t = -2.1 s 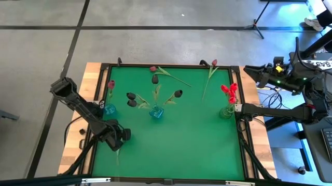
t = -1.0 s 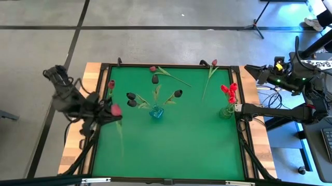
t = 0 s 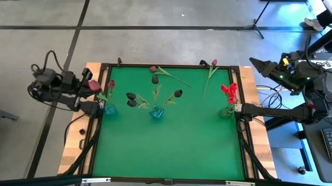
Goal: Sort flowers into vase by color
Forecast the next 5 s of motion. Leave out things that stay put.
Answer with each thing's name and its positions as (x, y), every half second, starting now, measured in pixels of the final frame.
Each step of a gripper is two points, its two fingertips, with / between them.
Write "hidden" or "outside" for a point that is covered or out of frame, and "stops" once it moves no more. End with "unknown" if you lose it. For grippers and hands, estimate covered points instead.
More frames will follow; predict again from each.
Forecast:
dark pink tulip: (100, 93) (98, 93) (95, 94) (94, 94) (95, 93) (98, 93) (99, 94) (99, 95) (98, 96) (95, 96) (92, 95)
dark pink tulip: (110, 93) (109, 93) (103, 91) (100, 90) (99, 90) (99, 93) (99, 94) (99, 95) (102, 96) (110, 98) (112, 99)
robot's left gripper: (101, 91)/(101, 91) (99, 90)/(99, 90) (93, 87)/(93, 87) (94, 92)/(94, 93) (97, 90)/(97, 90) (100, 88)/(100, 88) (101, 90)/(101, 90) (103, 89)/(102, 92) (102, 91)/(102, 94) (106, 92)/(106, 97) (100, 80)/(100, 85)
robot's right gripper: (248, 58)/(249, 59) (252, 54)/(253, 55) (246, 54)/(248, 55) (245, 55)/(248, 56) (245, 55)/(248, 56) (245, 55)/(247, 56) (244, 55)/(247, 57) (240, 56)/(243, 57) (238, 57)/(241, 58) (231, 58)/(233, 59) (231, 51)/(233, 51)

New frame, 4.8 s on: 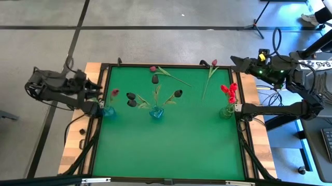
dark pink tulip: (210, 75) (210, 75) (210, 75) (210, 75) (211, 75) (211, 74) (204, 61) (200, 49) (210, 52) (200, 75) (180, 86)
robot's left gripper: (103, 89)/(103, 94) (97, 68)/(98, 73) (91, 57)/(92, 59) (89, 56)/(90, 56) (89, 56)/(90, 57) (89, 56)/(90, 56) (95, 58)/(98, 61) (95, 60)/(92, 67) (115, 76)/(108, 85) (141, 78)/(140, 85) (159, 90)/(159, 97)
robot's right gripper: (230, 57)/(232, 58) (220, 46)/(222, 45) (207, 49)/(212, 49) (216, 59)/(221, 61) (211, 67)/(216, 67) (209, 70)/(212, 70) (204, 59)/(204, 59) (197, 42)/(197, 42) (206, 55)/(205, 55) (202, 83)/(201, 83) (174, 91)/(174, 91)

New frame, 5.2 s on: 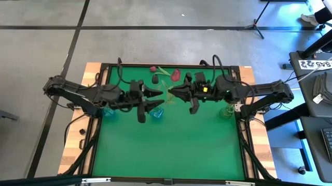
dark pink tulip: (172, 87) (164, 90) (163, 90) (153, 89) (131, 90) (108, 90) (102, 95) (104, 96) (104, 97) (105, 97) (107, 97)
robot's left gripper: (162, 93)/(163, 101) (164, 96)/(164, 104) (163, 94)/(164, 98) (164, 96)/(165, 96) (149, 93)/(149, 93) (112, 95)/(112, 95) (101, 97)/(101, 97) (106, 97)/(106, 97) (104, 98)/(104, 98) (106, 97)/(106, 97) (107, 98)/(107, 98)
robot's right gripper: (169, 90)/(169, 90) (161, 92)/(161, 92) (161, 92)/(161, 91) (161, 91)/(161, 90) (172, 89)/(171, 81) (183, 81)/(184, 73) (183, 74)/(186, 70) (183, 71)/(186, 68) (183, 71)/(187, 69) (179, 75)/(184, 74) (179, 77)/(183, 75)

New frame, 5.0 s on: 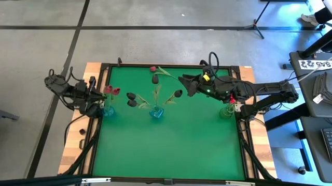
robot's left gripper: (107, 98)/(107, 98) (107, 102)/(107, 102) (108, 101)/(107, 103) (103, 98)/(101, 102) (99, 72)/(98, 76) (102, 64)/(102, 66) (102, 64)/(103, 64) (99, 62)/(100, 62) stops
robot's right gripper: (179, 77)/(183, 75) (179, 78)/(183, 76) (179, 78)/(184, 76) (178, 80)/(182, 77) (180, 73)/(185, 70) (171, 61)/(176, 58) (168, 62)/(173, 58) (170, 60)/(175, 56) (173, 70)/(176, 68) (173, 78)/(175, 74) (174, 79)/(177, 75)

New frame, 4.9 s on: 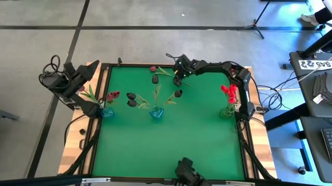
dark pink tulip: (167, 74) (169, 75) (178, 78) (187, 80) (196, 83) (195, 70) (193, 57) (197, 56) (188, 73) (178, 95) (168, 102)
robot's left gripper: (99, 62)/(99, 61) (99, 62)/(100, 61) (99, 63)/(100, 62) (99, 63)/(100, 62) (99, 63)/(100, 62) (100, 63)/(101, 63) (103, 65)/(104, 66) (104, 65)/(104, 71) (136, 88)/(138, 97) (159, 102)/(161, 111) (167, 106)/(167, 116)
robot's right gripper: (172, 79)/(175, 74) (181, 80)/(181, 79) (198, 84)/(198, 84) (206, 87)/(206, 85) (192, 84)/(194, 79) (192, 81)/(192, 81) (191, 61)/(191, 60) (195, 57)/(195, 57) (194, 89)/(194, 89) (182, 97)/(182, 97) (166, 109)/(166, 109)

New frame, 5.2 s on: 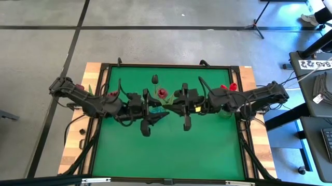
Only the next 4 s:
dark pink tulip: (165, 101) (166, 103) (166, 104) (164, 106) (148, 105) (129, 104) (109, 105) (99, 95) (98, 93)
robot's left gripper: (168, 104)/(168, 113) (168, 106)/(168, 114) (163, 101)/(163, 110) (166, 104)/(167, 110) (165, 106)/(165, 106) (132, 107)/(132, 107) (114, 108)/(114, 108) (103, 92)/(103, 93) (101, 89)/(100, 89)
robot's right gripper: (163, 106)/(163, 106) (163, 105)/(163, 104) (164, 109)/(164, 108) (163, 112)/(163, 111) (163, 114)/(163, 110) (164, 116)/(163, 107) (164, 116)/(164, 107) (164, 109)/(165, 100) (165, 102)/(168, 93)

